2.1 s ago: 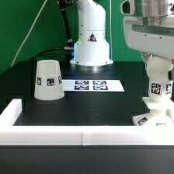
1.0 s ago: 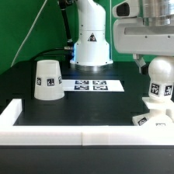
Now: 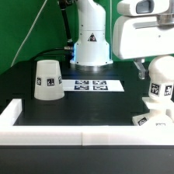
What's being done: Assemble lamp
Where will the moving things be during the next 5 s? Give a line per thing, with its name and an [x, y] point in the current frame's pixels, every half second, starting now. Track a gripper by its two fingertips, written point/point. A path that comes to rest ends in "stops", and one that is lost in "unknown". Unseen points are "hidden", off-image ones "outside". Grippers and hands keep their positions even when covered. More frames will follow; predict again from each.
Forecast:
gripper: [147, 78]/outside [154, 79]/[172, 72] [162, 81]/[169, 72] [162, 81]/[164, 73] [153, 81]/[163, 74] [147, 80]/[169, 76] [145, 79]/[172, 77] [147, 77]/outside [149, 77]/outside [156, 76]/outside [153, 76]/outside

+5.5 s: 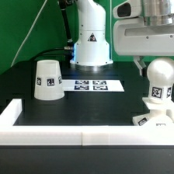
gripper: [148, 76]/outside [146, 78]/outside [147, 80]/outside [153, 83]/[169, 77] [159, 84]/[159, 78] [160, 84]/[157, 79] [154, 84]/[158, 80] [151, 83]/[167, 81] [146, 81]/[171, 80] [145, 81]/outside [147, 81]/outside

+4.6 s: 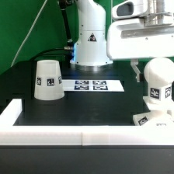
gripper: [145, 81]/outside [148, 81]/outside [153, 80]/[172, 82] [158, 80]/[171, 83] [153, 78]/outside [152, 78]/outside [150, 79]/outside [153, 79]/outside [158, 79]/[170, 74] [163, 81]/[163, 77] [159, 80]/[163, 77]

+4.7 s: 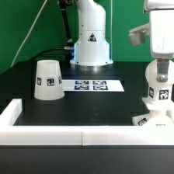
white lamp bulb: [160, 80] [159, 80] [160, 79] [160, 79] [158, 79] [157, 79] [155, 79] stops
white lamp base: [157, 119] [157, 118] [157, 117] [157, 117] [156, 117] [154, 117] [152, 116] stops
gripper: [163, 81]/[163, 77] [156, 80]/[166, 77] [151, 78]/[172, 77] [145, 77]/[172, 77] [144, 77]/outside [148, 76]/[172, 79] [149, 76]/[167, 81] [148, 74]/outside [146, 70]/outside [142, 70]/[172, 73] [132, 71]/[163, 74]

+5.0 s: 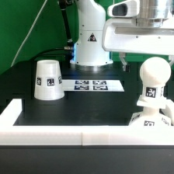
white conical lampshade: [49, 80] [49, 80] [49, 80] [49, 80] [49, 80] [49, 80] [49, 80] [50, 80] [50, 80] [54, 78] [79, 67]
gripper: [132, 71]/[163, 74] [85, 71]/[114, 71] [70, 71]/[99, 71] [44, 65]/[72, 65] [46, 65]/[73, 65] [50, 57]/[75, 57] [49, 64]/[73, 63] [50, 68]/[70, 67] [59, 68]/[61, 68] [60, 67]/[62, 67] [93, 58]/[95, 58]

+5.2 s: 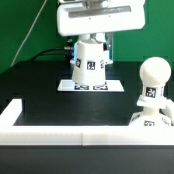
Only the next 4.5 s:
white lamp bulb: [154, 79] [154, 79] [154, 79] [154, 79] [154, 79] [152, 79] [151, 80] [149, 80] hidden hidden
white lamp base: [151, 116] [151, 116] [151, 116] [151, 116] [151, 116] [149, 116] [147, 117] [146, 117] stops
white conical lampshade: [90, 63] [91, 61] [120, 35] [139, 25] [146, 34] [149, 43] [152, 53] [150, 64] [148, 79] [148, 84]
gripper: [102, 50]/[104, 49] [103, 47]/[105, 47] [129, 23]/[131, 23] [158, 8]/[160, 8] [162, 15]/[165, 15] [171, 17]/[172, 17] [171, 35]/[172, 35] [167, 47]/[170, 47] [164, 52]/[167, 52] [150, 45]/outside

